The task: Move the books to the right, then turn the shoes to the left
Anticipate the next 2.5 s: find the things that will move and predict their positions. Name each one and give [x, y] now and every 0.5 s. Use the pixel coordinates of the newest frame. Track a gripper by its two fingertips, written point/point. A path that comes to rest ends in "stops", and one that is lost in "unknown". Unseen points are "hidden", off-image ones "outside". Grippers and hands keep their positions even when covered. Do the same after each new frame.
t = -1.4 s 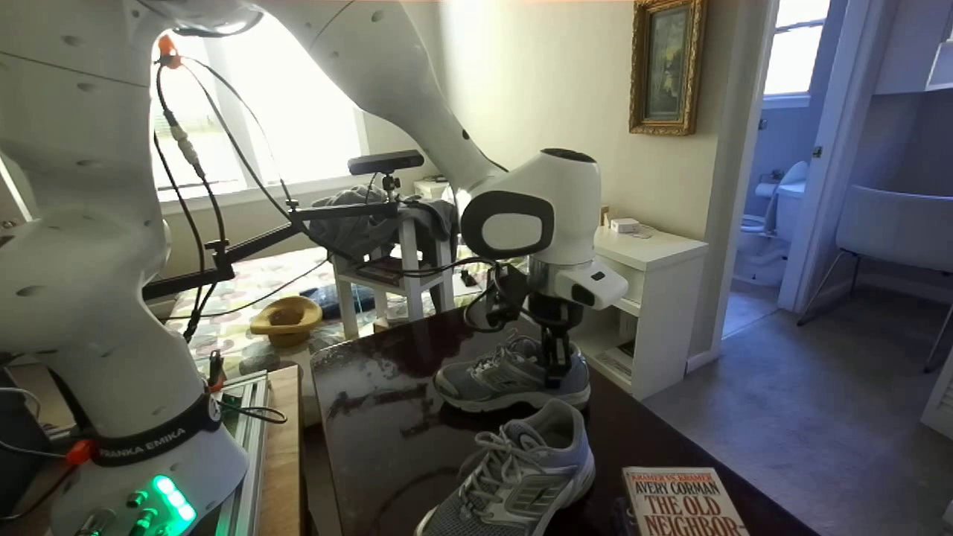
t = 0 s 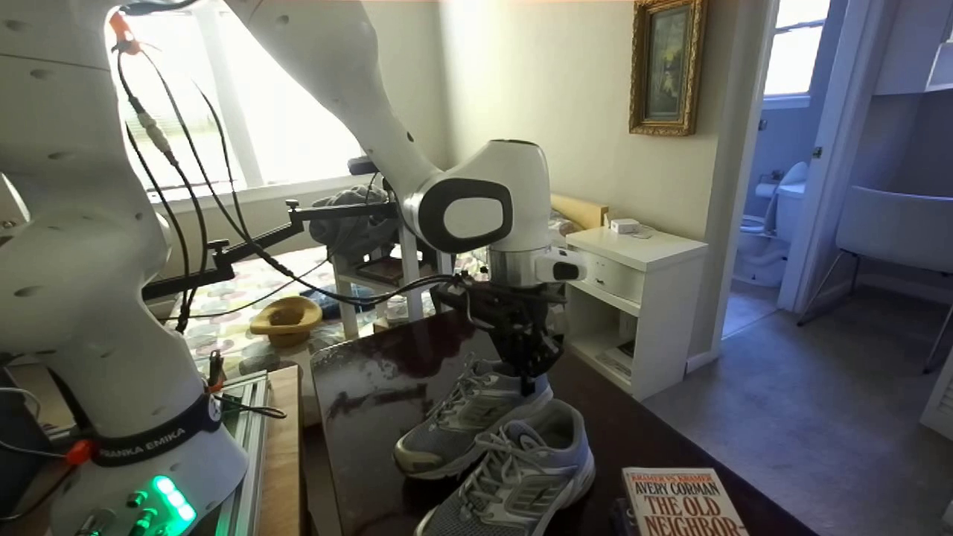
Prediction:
gripper: [528, 393]/[524, 391] [519, 400]/[515, 398] [522, 403]/[508, 396] [536, 385]/[504, 365] [509, 369]/[487, 339] [511, 347]/[490, 320]

